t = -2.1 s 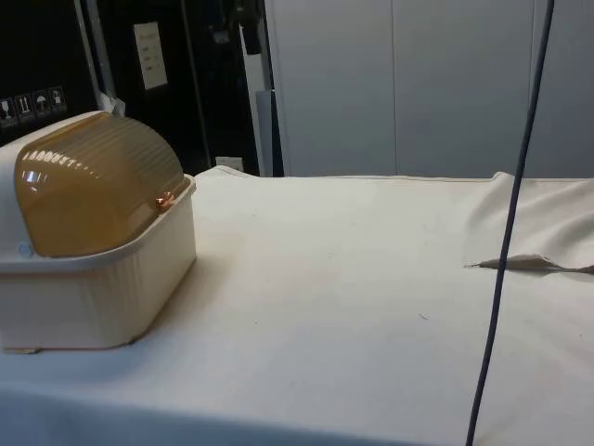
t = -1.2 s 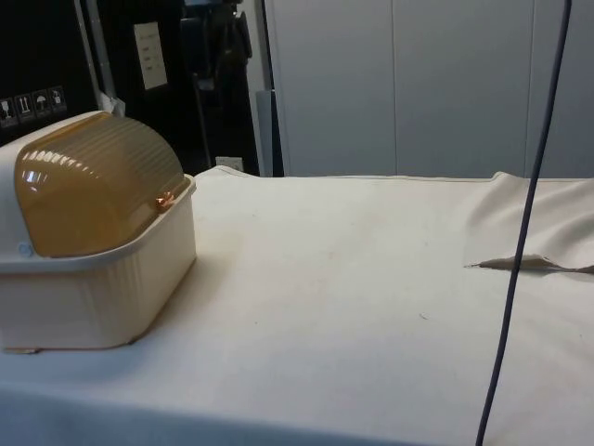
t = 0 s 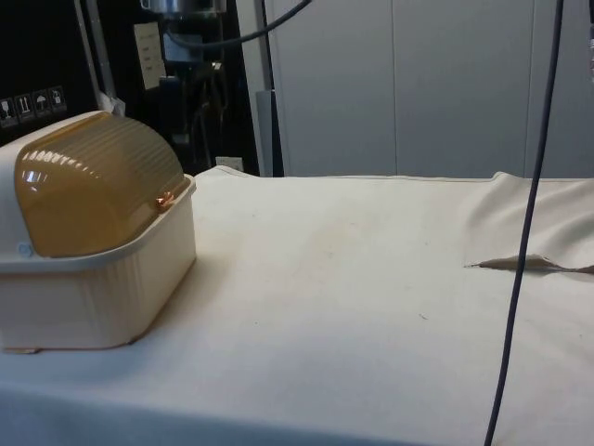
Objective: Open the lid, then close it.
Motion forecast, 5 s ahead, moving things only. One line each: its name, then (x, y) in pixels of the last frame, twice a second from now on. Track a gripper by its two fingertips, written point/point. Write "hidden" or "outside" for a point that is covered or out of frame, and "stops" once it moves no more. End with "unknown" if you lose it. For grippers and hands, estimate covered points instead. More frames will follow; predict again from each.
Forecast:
black robot gripper: (181, 144)/(213, 130) (187, 179)/(210, 164) (181, 193)/(198, 175) (181, 196)/(193, 183) (182, 199)/(188, 191) (181, 201)/(184, 197) (179, 203)/(182, 199) (178, 206)/(181, 203) (175, 209)/(178, 205) (172, 209)/(175, 205) (163, 196)/(167, 193)

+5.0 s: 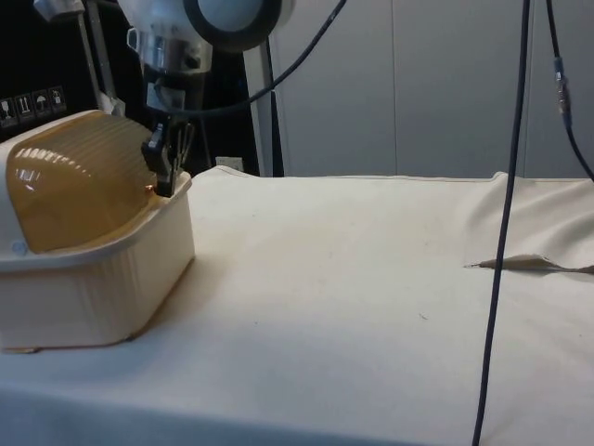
translucent amber lid: (89, 179) (84, 173) (82, 168) (75, 165) (68, 165) (58, 167) stops
black robot gripper: (163, 196)/(167, 193) (153, 177)/(157, 174) (138, 161)/(142, 158) (122, 143)/(125, 140) (105, 125)/(109, 124) (89, 119)/(93, 117) (73, 87)/(77, 85) (66, 50)/(70, 48) (66, 33)/(70, 31) stops

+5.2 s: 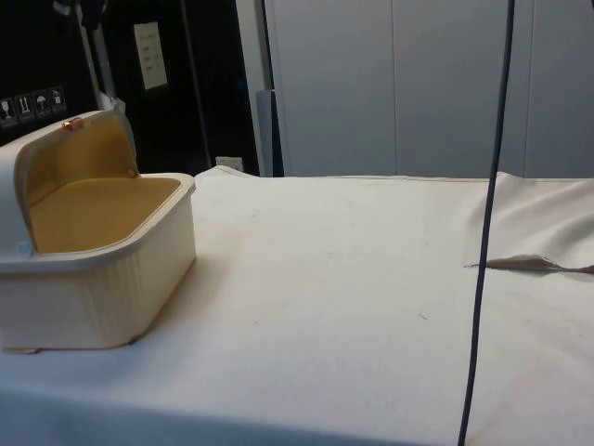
black robot gripper: (61, 33)/(65, 32) (40, 33)/(44, 31) (25, 46)/(28, 44) (24, 71)/(28, 70) (30, 96)/(33, 94) (35, 121)/(39, 119) (45, 125)/(48, 124) (47, 125)/(51, 123) (49, 123)/(52, 121) (55, 124)/(58, 122) (62, 125)/(65, 123)

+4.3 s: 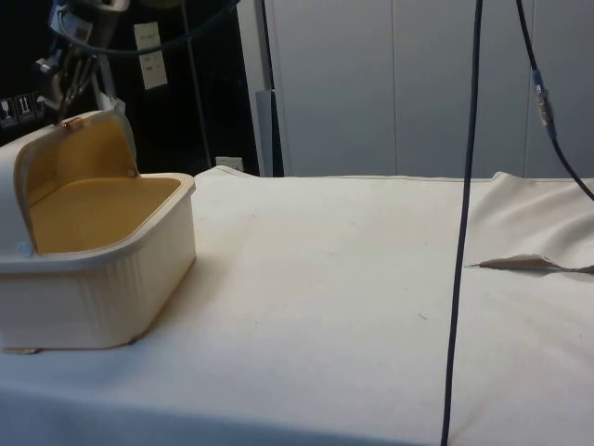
translucent amber lid: (58, 167) (60, 167) (61, 166) (68, 165) (77, 165) (84, 169) (90, 175) (95, 182) stops
black robot gripper: (52, 124)/(56, 122) (59, 125)/(63, 123) (66, 125)/(70, 124) (79, 131)/(83, 128) (103, 137)/(107, 134) (125, 144)/(128, 141) (145, 151)/(148, 148) (165, 157)/(168, 154) (194, 166)/(197, 163) (224, 180)/(227, 176) (228, 186)/(233, 180)

